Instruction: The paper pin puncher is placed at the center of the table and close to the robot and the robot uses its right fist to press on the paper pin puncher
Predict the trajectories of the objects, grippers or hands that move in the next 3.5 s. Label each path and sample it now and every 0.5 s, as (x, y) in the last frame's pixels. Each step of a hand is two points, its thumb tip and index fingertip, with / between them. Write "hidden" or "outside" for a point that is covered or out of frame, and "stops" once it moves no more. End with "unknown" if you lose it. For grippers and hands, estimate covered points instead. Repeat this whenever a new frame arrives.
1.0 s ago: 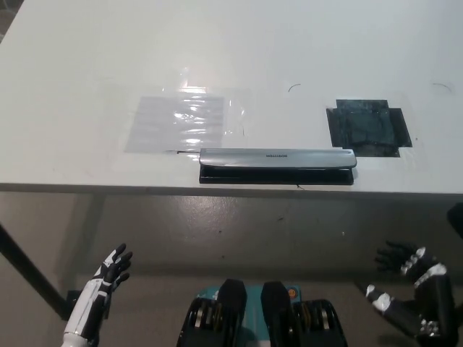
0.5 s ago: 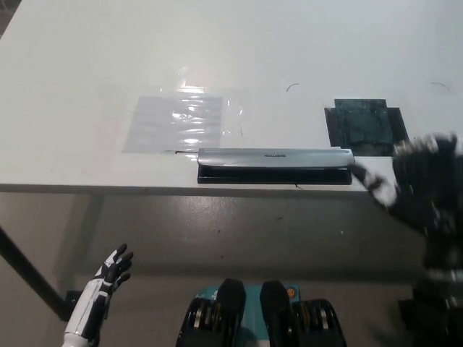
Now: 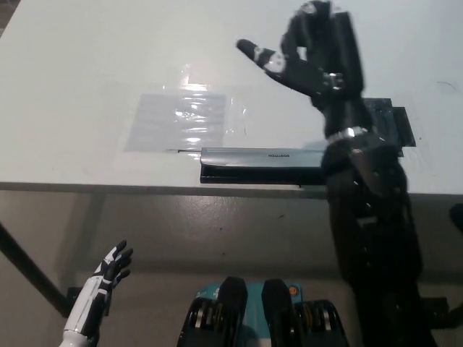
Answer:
right robot hand: (239, 43)/(286, 48) (212, 83)/(252, 75) (218, 126)/(239, 120) (216, 136)/(233, 122) (224, 132)/(247, 129) (251, 117)/(285, 123) (335, 135)/(362, 130) (381, 264)/(410, 254)

